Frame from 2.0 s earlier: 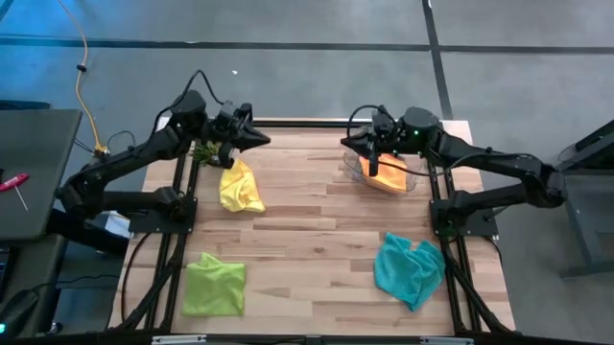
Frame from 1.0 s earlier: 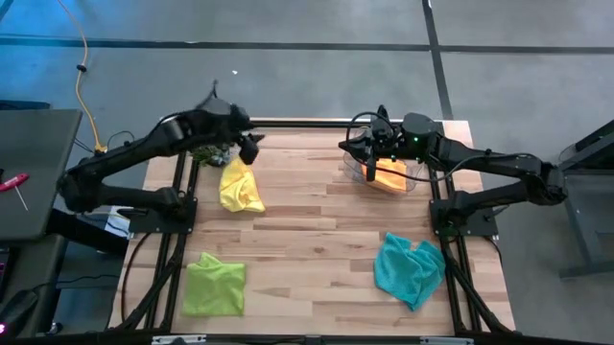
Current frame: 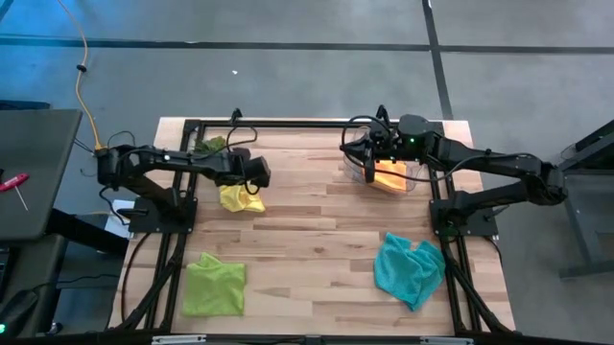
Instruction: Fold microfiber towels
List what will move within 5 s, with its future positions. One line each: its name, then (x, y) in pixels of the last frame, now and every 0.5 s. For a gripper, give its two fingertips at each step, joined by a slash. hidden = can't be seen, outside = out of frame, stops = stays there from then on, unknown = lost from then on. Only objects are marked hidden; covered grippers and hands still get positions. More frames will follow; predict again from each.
yellow microfiber towel: (240, 188) (240, 188) (240, 188) (240, 188) (240, 188) (240, 188) (240, 188) (241, 188) (242, 188) (250, 186) (262, 184)
robot's left gripper: (240, 172)/(253, 174) (239, 171)/(249, 172) (239, 176)/(247, 177) (239, 174)/(244, 174) (238, 171)/(243, 171) (239, 172)/(244, 173) (239, 172)/(244, 172) (240, 175)/(244, 175) (243, 174)/(243, 174) (254, 161)/(254, 161) (277, 168)/(277, 168)
robot's right gripper: (340, 148)/(340, 148) (341, 149)/(341, 149) (341, 150)/(341, 150) (341, 150)/(341, 150) (341, 150)/(341, 150) (341, 150)/(341, 150) (341, 150)/(341, 150) (341, 150)/(341, 150) (341, 150)/(341, 150) (341, 150)/(341, 150) (336, 161)/(336, 161)

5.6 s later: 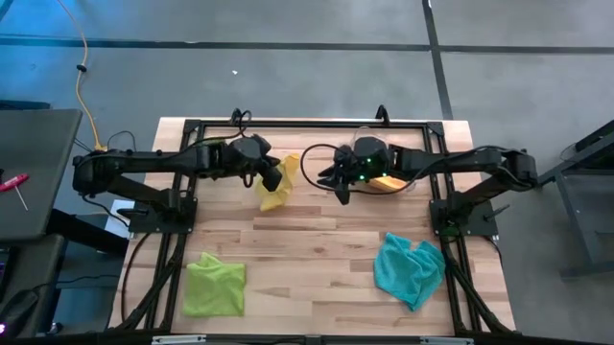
yellow microfiber towel: (276, 181) (278, 184) (279, 182) (288, 176) (291, 173) (291, 171) (291, 169) (293, 171) (298, 175) (302, 179) (292, 172)
robot's left gripper: (279, 161)/(279, 161) (280, 166)/(280, 166) (283, 160)/(283, 160) (287, 158)/(287, 158) (289, 157)/(289, 157) (289, 152)/(289, 152) (289, 152)/(289, 152) (289, 151)/(289, 151) (291, 154)/(291, 154) (280, 165)/(280, 165) (261, 147)/(261, 147)
robot's right gripper: (318, 181)/(319, 176) (316, 179)/(319, 170) (319, 192)/(320, 182) (314, 205)/(315, 193) (303, 191)/(307, 182) (300, 188)/(305, 179) (302, 182)/(302, 182) (306, 180)/(306, 180) (324, 192)/(324, 192) (334, 192)/(334, 192) (339, 165)/(339, 165)

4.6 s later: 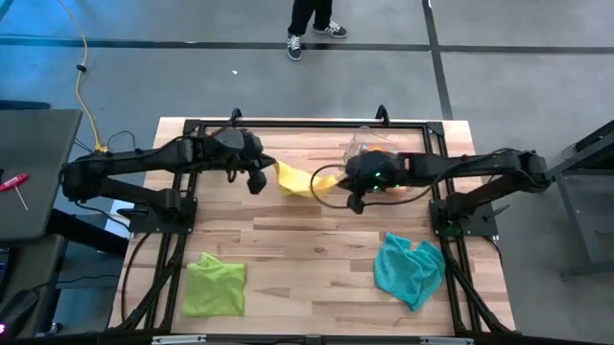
yellow microfiber towel: (303, 180) (290, 171) (292, 157) (295, 150) (276, 150) (257, 150) (260, 161) (276, 170) stops
robot's left gripper: (275, 162)/(275, 162) (258, 142)/(258, 142) (248, 134)/(248, 134) (243, 122)/(243, 122) (234, 106)/(234, 106) (243, 116)/(243, 116) (258, 136)/(258, 136) (262, 138)/(262, 138) stops
robot's right gripper: (337, 185)/(337, 185) (339, 160)/(339, 160) (344, 148)/(344, 148) (348, 135)/(348, 135) (349, 133)/(349, 133) (340, 145)/(340, 145) (313, 183)/(315, 173) (294, 194)/(297, 178) (292, 190)/(296, 175) (291, 189)/(293, 180) (291, 190)/(292, 186)

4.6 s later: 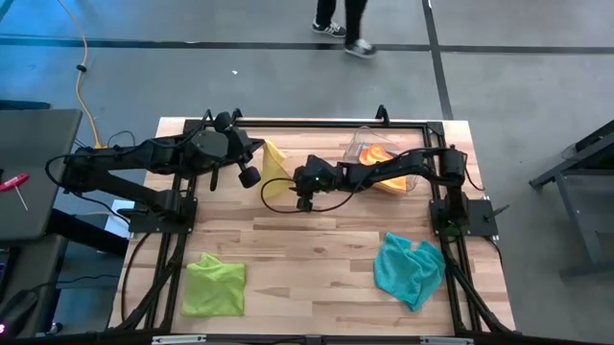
yellow microfiber towel: (275, 172) (275, 172) (284, 158) (290, 142) (293, 139) (298, 149) (306, 176) (304, 186) (304, 199) (302, 219) (304, 213)
robot's left gripper: (264, 141)/(264, 141) (263, 140)/(263, 140) (258, 131)/(258, 131) (254, 118)/(254, 118) (249, 102)/(249, 102) (261, 134)/(261, 134) (267, 183)/(267, 183) (265, 212)/(265, 212) (257, 230)/(257, 230) (249, 250)/(249, 250) (262, 214)/(262, 214)
robot's right gripper: (290, 188)/(292, 182) (293, 189)/(293, 188) (313, 167)/(313, 167) (334, 138)/(334, 138) (341, 118)/(341, 118) (339, 151)/(339, 151) (341, 189)/(341, 189) (345, 212)/(345, 212) (343, 235)/(343, 235) (345, 255)/(345, 255) (345, 234)/(345, 233)

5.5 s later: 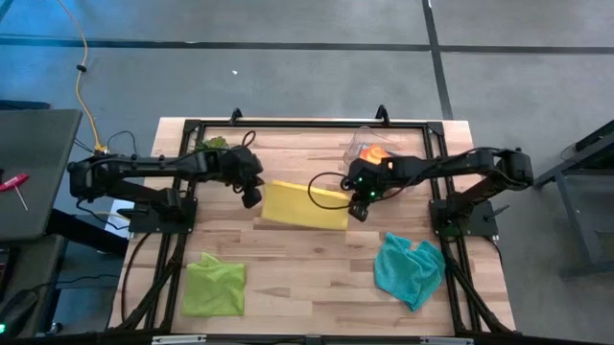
yellow microfiber towel: (305, 205) (306, 205) (307, 205) (308, 204) (307, 204) (305, 204) (306, 203) (310, 203) (304, 200) (291, 199) (283, 198)
robot's left gripper: (262, 183)/(262, 183) (263, 183)/(263, 183) (260, 181)/(260, 182) (270, 169)/(273, 176) (282, 193)/(283, 201) (269, 188)/(269, 188) (270, 181)/(270, 181) (285, 194)/(285, 194) (274, 199)/(274, 199) (265, 200)/(265, 200) (248, 197)/(248, 197)
robot's right gripper: (350, 205)/(350, 205) (351, 203)/(351, 203) (349, 203)/(350, 201) (353, 193)/(360, 182) (342, 213)/(350, 203) (346, 213)/(350, 210) (340, 209)/(340, 209) (343, 223)/(343, 223) (339, 217)/(339, 217) (338, 206)/(338, 206) (342, 203)/(342, 203)

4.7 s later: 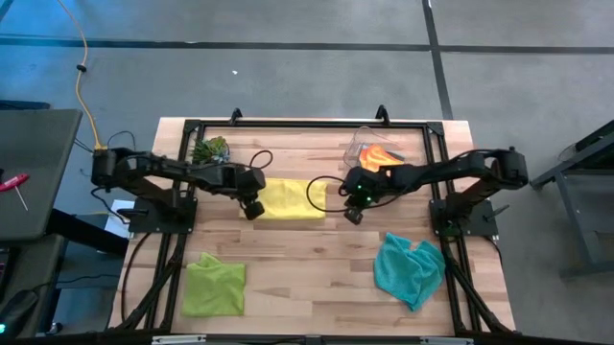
yellow microfiber towel: (283, 198) (283, 198) (283, 198) (283, 198) (283, 198) (281, 198) (288, 199) (311, 199) (309, 202) (302, 202) (298, 202)
robot's left gripper: (256, 195)/(256, 195) (252, 192)/(252, 192) (254, 187)/(254, 187) (254, 187)/(254, 187) (254, 184)/(254, 184) (255, 181)/(255, 181) (256, 183)/(256, 183) (269, 187)/(269, 187) (277, 199)/(277, 199) (265, 197)/(265, 197) (269, 204)/(269, 204)
robot's right gripper: (345, 205)/(345, 205) (337, 194)/(337, 194) (331, 199)/(338, 199) (318, 203)/(330, 207) (312, 201)/(325, 205) (311, 201)/(320, 204) (323, 202)/(324, 202) (348, 199)/(348, 199) (334, 203)/(334, 203) (322, 199)/(322, 199) (310, 200)/(310, 200)

